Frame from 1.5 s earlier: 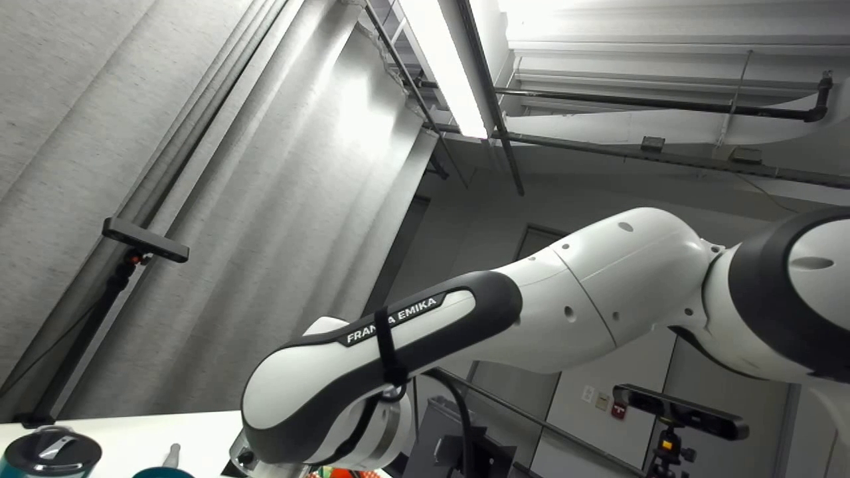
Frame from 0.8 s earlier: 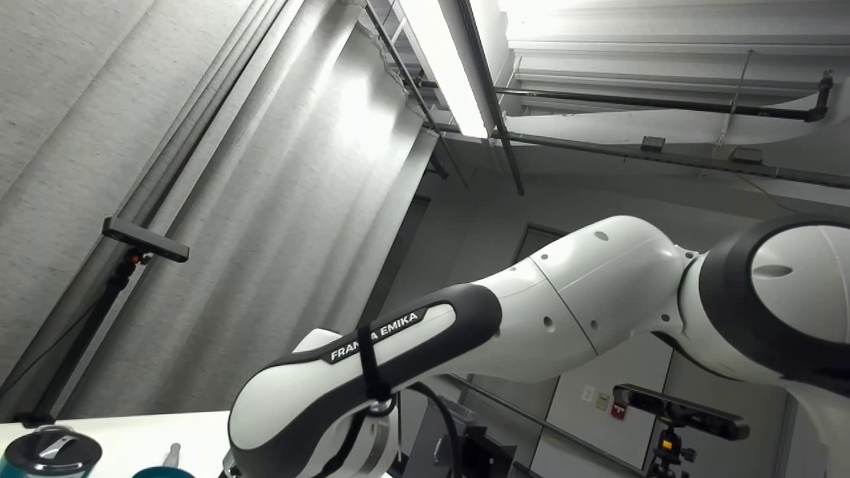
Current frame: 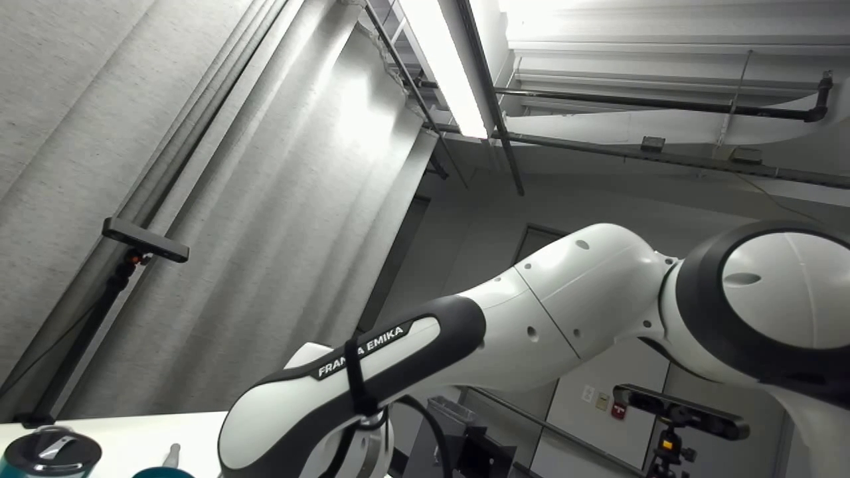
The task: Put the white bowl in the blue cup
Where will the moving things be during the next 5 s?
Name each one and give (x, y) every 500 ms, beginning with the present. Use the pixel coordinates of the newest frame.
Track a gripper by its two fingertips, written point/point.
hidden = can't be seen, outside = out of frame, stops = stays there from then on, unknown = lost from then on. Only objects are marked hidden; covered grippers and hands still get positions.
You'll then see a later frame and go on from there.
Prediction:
cream-white bowl: hidden hidden hidden hidden hidden hidden (163, 471) (191, 456) (244, 462) (260, 473) (250, 473)
gripper: outside outside outside outside outside outside (197, 476)/(193, 477) (220, 437)/(216, 439) (275, 452)/(272, 454) (294, 462)/(290, 464) (270, 466)/(266, 468)

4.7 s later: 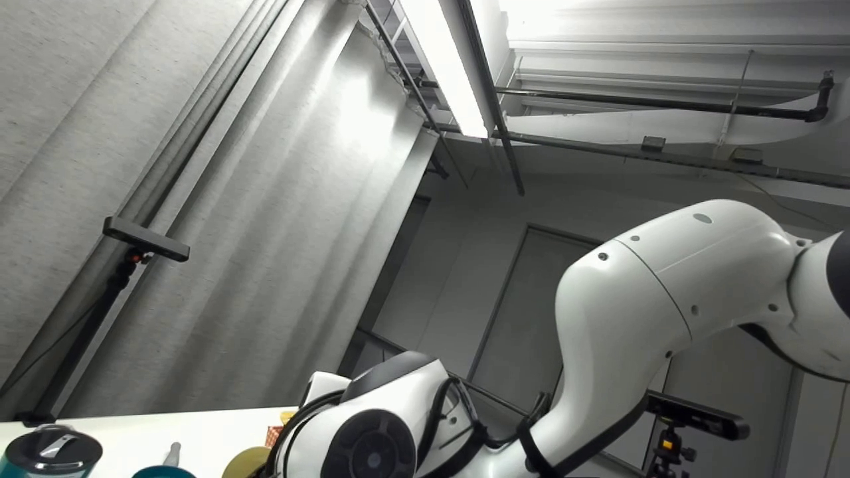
gripper: (277, 461)/(274, 463) (273, 468)/(270, 471) (270, 476)/(266, 477) outside outside outside outside outside outside outside outside

